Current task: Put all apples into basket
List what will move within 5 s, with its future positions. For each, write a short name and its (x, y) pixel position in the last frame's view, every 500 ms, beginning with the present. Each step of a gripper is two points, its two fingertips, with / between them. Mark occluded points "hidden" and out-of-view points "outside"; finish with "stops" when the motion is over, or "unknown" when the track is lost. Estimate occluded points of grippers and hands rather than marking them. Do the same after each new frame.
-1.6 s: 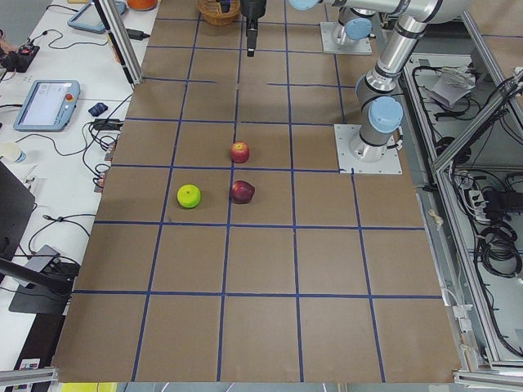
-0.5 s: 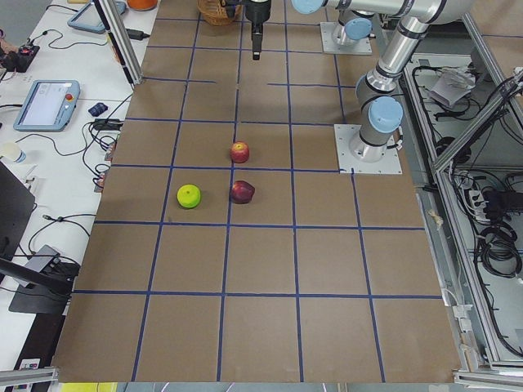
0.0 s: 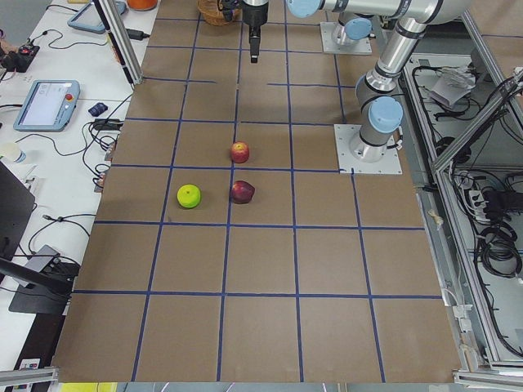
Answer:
red-yellow apple: (239, 152) (239, 152) (239, 152) (239, 152) (239, 152) (239, 152) (239, 152) (239, 152) (239, 149) (238, 141) (236, 124)
robot's left gripper: (254, 63)/(254, 46) (254, 64)/(253, 47) (252, 66)/(252, 49) (251, 71)/(251, 54) (242, 108)/(239, 89) (229, 144)/(225, 125) (225, 156)/(222, 138) (232, 160)/(228, 143) (237, 159)/(233, 143) (237, 156)/(234, 144) (229, 126)/(226, 115)

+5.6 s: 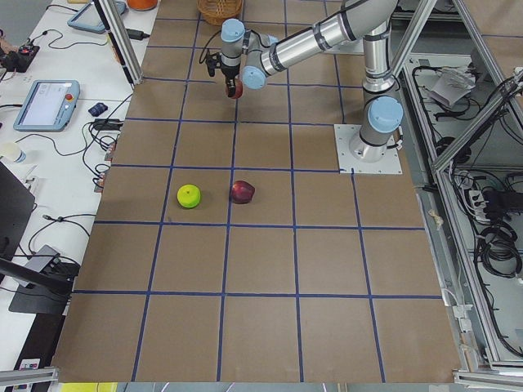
red-yellow apple: (235, 89) (237, 80) (237, 79) (238, 79) (238, 79) (238, 79) (238, 79) (238, 79) (236, 77) (235, 75) (233, 57)
dark red apple: (242, 192) (242, 192) (242, 192) (242, 192) (242, 192) (242, 192) (242, 192) (242, 191) (239, 186) (237, 181) (234, 160)
robot's left gripper: (230, 97)/(228, 85) (234, 86)/(230, 74) (238, 84)/(234, 70) (219, 85)/(217, 67) (209, 131)/(208, 113) (222, 187)/(225, 167) (230, 200)/(233, 180) (234, 202)/(237, 182) (241, 201)/(243, 180) (241, 197)/(243, 179) (227, 169)/(228, 151)
robot's right gripper: outside outside outside outside (256, 0)/outside (244, 36)/(247, 26) (238, 63)/(243, 53) (234, 75)/(240, 65) (234, 83)/(239, 71) (233, 85)/(237, 76) (227, 62)/(232, 54)

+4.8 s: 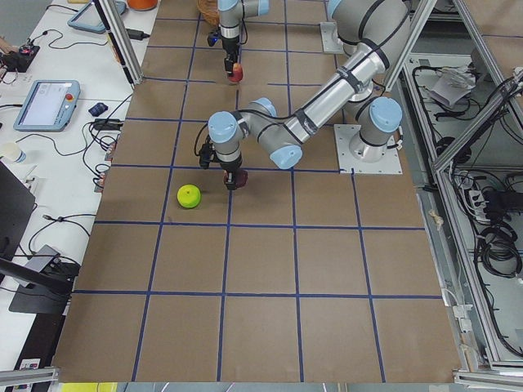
red-yellow apple: (235, 73) (231, 36) (227, 2) hidden hidden hidden hidden hidden hidden hidden hidden
dark red apple: (236, 178) (230, 136) (225, 97) (228, 91) (231, 86) (234, 80) stops
robot's left gripper: (234, 187)/(236, 169) (223, 146)/(222, 129) (227, 104)/(224, 90) (233, 94)/(230, 81) (235, 88)/(231, 76) (237, 87)/(233, 72) (220, 85)/(216, 67) (196, 115)/(195, 96) (179, 166)/(186, 147) (169, 196)/(176, 176) (175, 204)/(181, 184)
robot's right gripper: (230, 77)/(235, 68) (222, 38)/(227, 30) (224, 3)/outside outside outside outside outside outside (230, 35)/(227, 24) (235, 62)/(230, 52) (234, 77)/(229, 66)

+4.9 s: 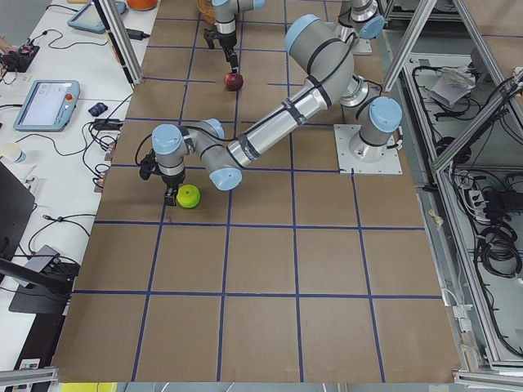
dark red apple: (234, 82) (234, 82) (231, 65) (226, 39) (221, 13) hidden hidden hidden hidden hidden hidden
green apple: (189, 196) (189, 196) (191, 177) (194, 148) (197, 119) (210, 98) (225, 79) (232, 77) stops
robot's left gripper: (175, 204)/(180, 184) (183, 205)/(188, 184) (190, 210)/(193, 189) (189, 193)/(192, 175) (199, 130)/(200, 114) (213, 93)/(212, 79) (230, 86)/(226, 73) (238, 82)/(233, 70) (235, 75)/(231, 60) (214, 68)/(210, 51) (206, 78)/(206, 59)
robot's right gripper: (234, 75)/(229, 64) (235, 82)/(231, 73) (232, 89)/(229, 80) (226, 77)/(224, 68) (215, 22)/(216, 14) outside (220, 1)/outside (220, 6)/outside (220, 6)/outside outside (222, 2)/outside

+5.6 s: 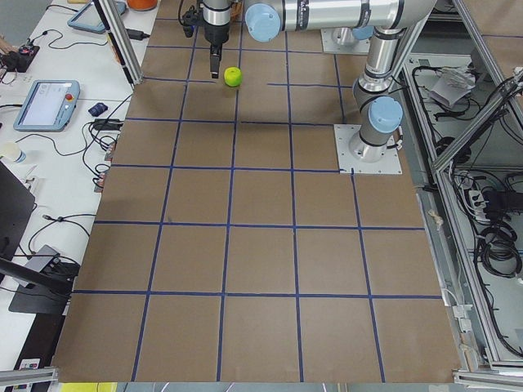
green apple: (233, 77) (233, 77) (233, 77) (233, 77) (229, 62) (227, 52) hidden hidden hidden hidden hidden
robot's left gripper: (216, 78)/(218, 61) (222, 65)/(223, 48) (223, 64)/(224, 46) (226, 68)/(226, 51) (231, 68)/(229, 51) (234, 69)/(232, 52) (234, 69)/(233, 52) (234, 69)/(232, 52) (236, 69)/(234, 52) stops
robot's right gripper: (225, 42)/(226, 32) (227, 69)/(230, 58) (229, 78)/(232, 66) (231, 84)/(234, 72) (229, 80)/(232, 69) (223, 43)/(228, 33) (223, 10)/outside (221, 6)/outside (220, 12)/(221, 2) (223, 1)/outside outside

